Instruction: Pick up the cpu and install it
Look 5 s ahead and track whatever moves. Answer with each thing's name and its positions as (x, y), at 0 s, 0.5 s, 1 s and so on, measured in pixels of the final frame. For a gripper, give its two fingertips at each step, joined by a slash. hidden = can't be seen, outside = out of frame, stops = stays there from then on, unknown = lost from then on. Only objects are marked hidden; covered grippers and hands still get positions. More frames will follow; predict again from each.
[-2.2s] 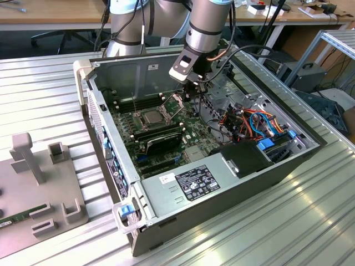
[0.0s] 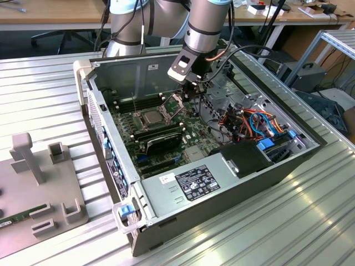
metal CPU socket retention frame: (172, 107) (172, 107) (172, 107) (172, 107) (172, 106) (171, 106) (169, 105) (166, 105) (159, 111) (153, 116) (153, 116)
gripper: (185, 100)/(185, 100) (185, 100)/(185, 100) (185, 100)/(185, 100) (184, 100)/(184, 100) (182, 101)/(182, 101) (182, 101)/(182, 101) (179, 102)/(179, 101) (175, 102)/(174, 102) (171, 103)/(170, 103) stops

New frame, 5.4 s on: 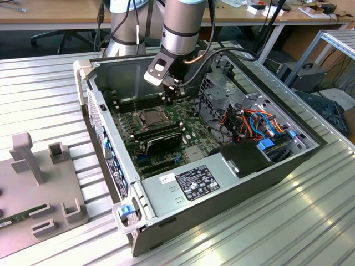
gripper: (169, 104)/(169, 104) (168, 104)/(168, 104) (165, 105)/(165, 105) (164, 105)/(164, 105) (164, 105)/(164, 105) (164, 105)/(164, 105) (163, 106)/(163, 106) (162, 106)/(162, 106) (161, 106)/(161, 106) (159, 107)/(159, 107) (153, 111)/(153, 111)

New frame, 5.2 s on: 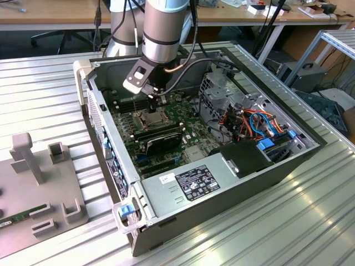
gripper: (152, 111)/(152, 111) (149, 113)/(149, 112) (148, 113)/(148, 113) (147, 114)/(147, 113) (147, 114)/(147, 113) (147, 115)/(147, 115) (146, 116)/(146, 116) stops

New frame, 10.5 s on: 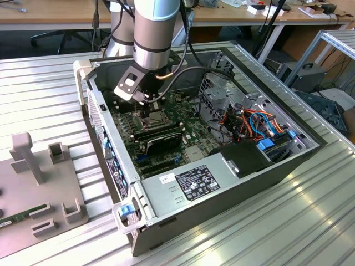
gripper: (146, 116)/(145, 116) (147, 116)/(147, 116) (151, 115)/(150, 115) (154, 114)/(154, 114) stops

